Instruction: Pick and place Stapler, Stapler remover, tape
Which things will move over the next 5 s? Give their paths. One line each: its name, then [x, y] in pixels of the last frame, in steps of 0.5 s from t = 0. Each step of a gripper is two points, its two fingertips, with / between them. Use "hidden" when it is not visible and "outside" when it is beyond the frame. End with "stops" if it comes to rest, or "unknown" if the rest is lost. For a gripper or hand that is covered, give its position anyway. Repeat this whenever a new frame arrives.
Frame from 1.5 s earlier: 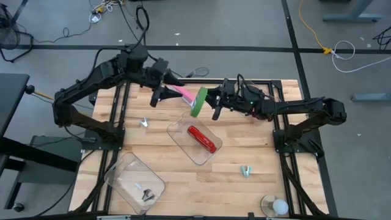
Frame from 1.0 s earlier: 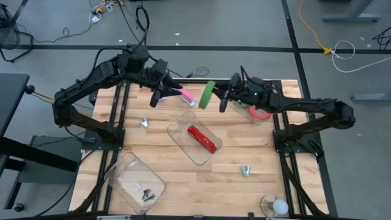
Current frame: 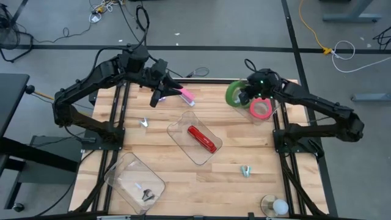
green tape roll: [236, 94] [242, 94] [248, 95] [253, 96] [251, 97] stops
robot's left gripper: [182, 88]/[181, 93] [182, 88]/[181, 93] [182, 88]/[181, 93] [182, 88]/[181, 93] [182, 88]/[181, 93] [182, 88]/[181, 93] [181, 92]/[180, 97] [164, 97]/[165, 101] [159, 94]/[161, 99] [157, 105]/[156, 110] [149, 99]/[152, 102]
robot's right gripper: [240, 90]/[243, 88] [256, 90]/[259, 89] [261, 91]/[264, 90] [258, 94]/[262, 92] [254, 94]/[263, 90] [245, 92]/[251, 88] [240, 104]/[245, 98] [239, 108]/[243, 102] stops

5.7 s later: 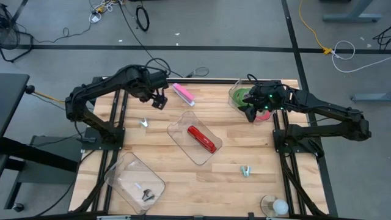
robot's left gripper: [144, 96]/[156, 103] [140, 104]/[152, 111] [135, 116]/[148, 120] [138, 123]/[151, 125] [137, 124]/[149, 124] [137, 121]/[149, 119] [138, 121]/[150, 118] [138, 123]/[149, 119] [140, 123]/[151, 119] stops

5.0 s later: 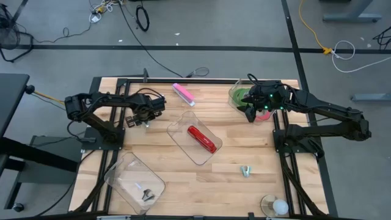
light blue staple remover: [145, 123] [145, 123] [145, 123] [146, 124] [149, 120] [157, 110] hidden [179, 94] [182, 119] [177, 150] [168, 177]
robot's left gripper: [142, 122]/[148, 120] [142, 122]/[148, 120] [143, 123]/[149, 121] [143, 123]/[149, 121] [144, 123]/[149, 122] [152, 111]/[157, 111] [171, 94]/[175, 95] [176, 92]/[180, 95] [184, 116]/[186, 121] [179, 147]/[179, 153] [170, 176]/[168, 182]

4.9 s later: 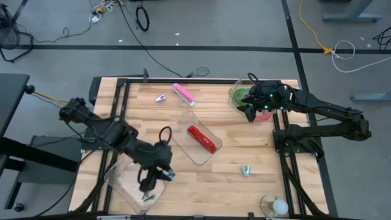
light blue staple remover: [170, 175] [161, 182] [147, 182] hidden hidden hidden hidden hidden hidden hidden hidden
robot's left gripper: [172, 173]/[170, 179] [163, 182]/[161, 189] [148, 178]/[146, 185] [144, 179]/[141, 186] [143, 184]/[140, 190] [140, 185]/[136, 191] [138, 181]/[134, 186] [134, 173]/[130, 178] [134, 173]/[131, 177] [136, 171]/[131, 178] [136, 170]/[129, 180]

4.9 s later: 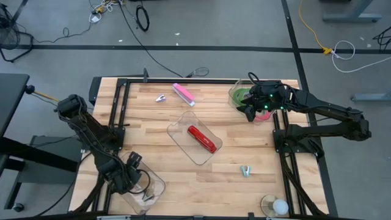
robot's left gripper: [136, 170]/[130, 180] [136, 171]/[128, 182] [143, 161]/[136, 172] [155, 135]/[153, 147] [158, 124]/[158, 136] [159, 121]/[160, 133] stops
robot's right gripper: [236, 108]/[241, 102] [236, 108]/[241, 102] [236, 109]/[241, 102] [237, 109]/[241, 102] [236, 116]/[238, 109] [240, 140]/[239, 131] [254, 160]/[250, 150] [257, 169]/[248, 161] [257, 170]/[247, 165] [256, 167]/[242, 164] [252, 171]/[237, 168]

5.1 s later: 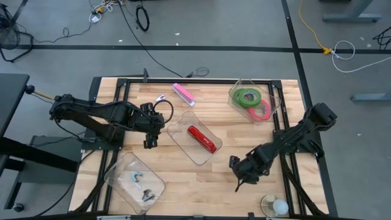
teal staple remover: hidden hidden hidden hidden hidden hidden hidden [219, 149] [207, 135] [205, 124] [203, 115]
robot's left gripper: [159, 120]/[160, 132] [159, 120]/[160, 132] [159, 120]/[160, 132] [159, 120]/[160, 132] [159, 120]/[160, 132] [159, 120]/[160, 132] [159, 120]/[161, 132] [168, 121]/[170, 133] [184, 118]/[186, 131] [192, 112]/[194, 127] [198, 110]/[200, 124]
robot's right gripper: [251, 171]/[237, 168] [252, 172]/[238, 168] [250, 171]/[240, 168] [249, 170]/[242, 168] [249, 169]/[244, 167] [249, 169]/[244, 167] [239, 167]/[235, 163] [221, 151]/[220, 146] [207, 136]/[207, 130] [203, 122]/[203, 116] [202, 118]/[203, 112]

